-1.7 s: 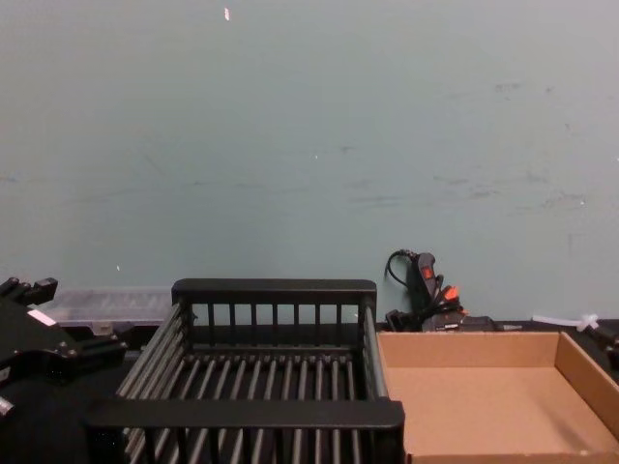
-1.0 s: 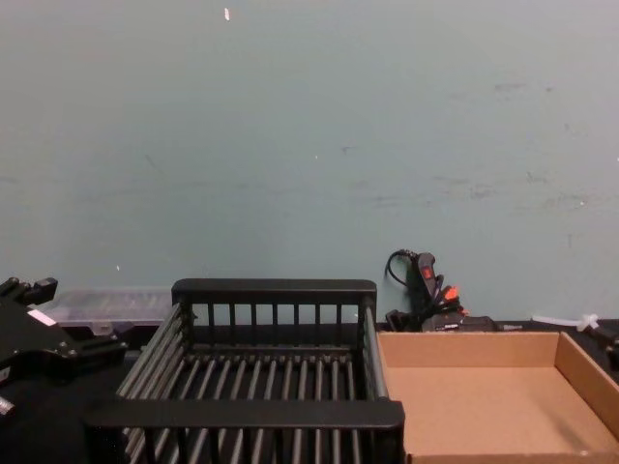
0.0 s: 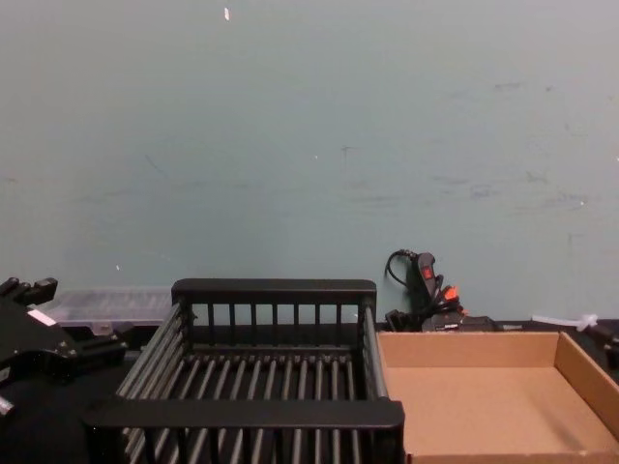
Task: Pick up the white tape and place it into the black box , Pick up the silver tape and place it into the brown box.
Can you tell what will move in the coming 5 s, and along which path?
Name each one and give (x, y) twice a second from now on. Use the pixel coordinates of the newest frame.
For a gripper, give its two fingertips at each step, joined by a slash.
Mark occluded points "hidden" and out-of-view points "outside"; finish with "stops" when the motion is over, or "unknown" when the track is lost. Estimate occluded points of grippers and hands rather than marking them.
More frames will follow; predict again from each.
right gripper: (593, 332)/(617, 290) (582, 370)/(617, 328) (571, 409)/(617, 366) (560, 448)/(617, 404) outside outside outside outside outside outside outside

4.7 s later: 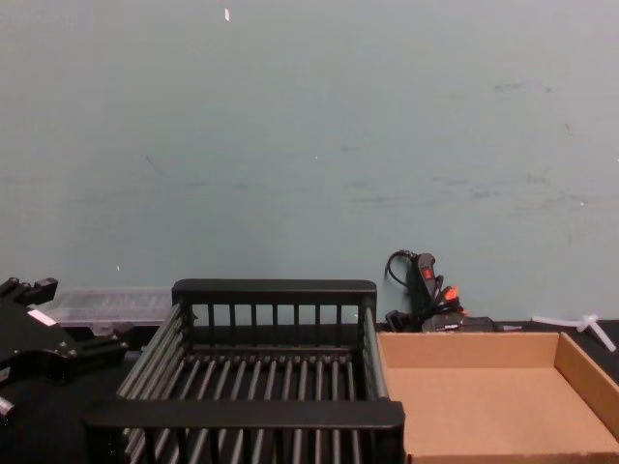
silver tape roll: hidden hidden hidden hidden (594, 417) (569, 335) (542, 336) (522, 374) (521, 377) (529, 413) (529, 413)
right gripper: outside outside outside outside (605, 389)/(617, 376) (577, 309)/(593, 297) (547, 313)/(563, 303) (528, 352)/(543, 342) (526, 354)/(542, 344) (510, 361)/(553, 338) (503, 365)/(565, 331)

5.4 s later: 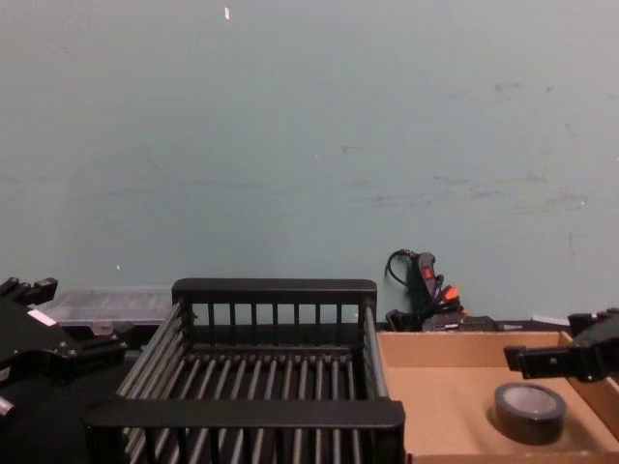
right gripper: (508, 358)/(573, 324) (489, 416)/(553, 371) (465, 457)/(515, 436) outside outside outside outside outside outside outside outside

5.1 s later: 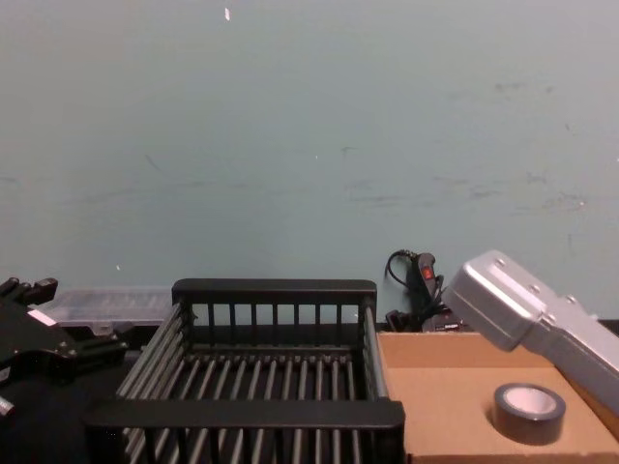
white tape roll: hidden hidden hidden hidden (371, 449) (367, 381) (363, 313) (330, 326) (310, 337) (309, 345) (298, 333)
right gripper: outside outside outside outside (401, 425)/(415, 411) (391, 351)/(404, 337) (382, 276)/(394, 264) (349, 290)/(360, 281) (328, 301)/(340, 292) (324, 306)/(339, 295) (309, 318)/(349, 284)

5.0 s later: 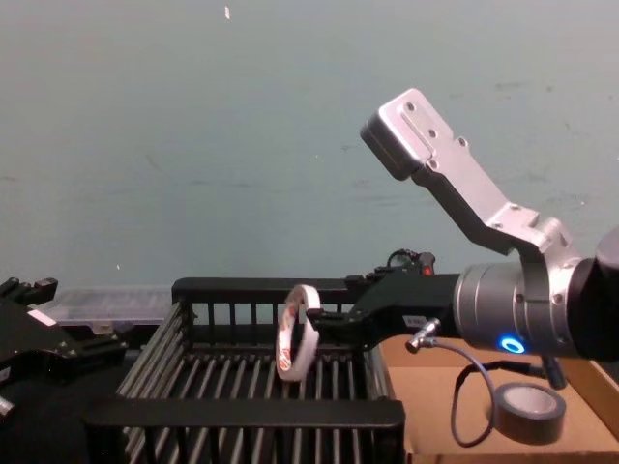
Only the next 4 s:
white tape roll: (298, 333) (326, 351) stops
right gripper: (309, 318)/(349, 284) (301, 328)/(360, 276) (342, 298)/(404, 247) (389, 279)/(454, 230) (460, 308)/(529, 260) (532, 337)/(604, 289) (545, 349)/(617, 302) stops

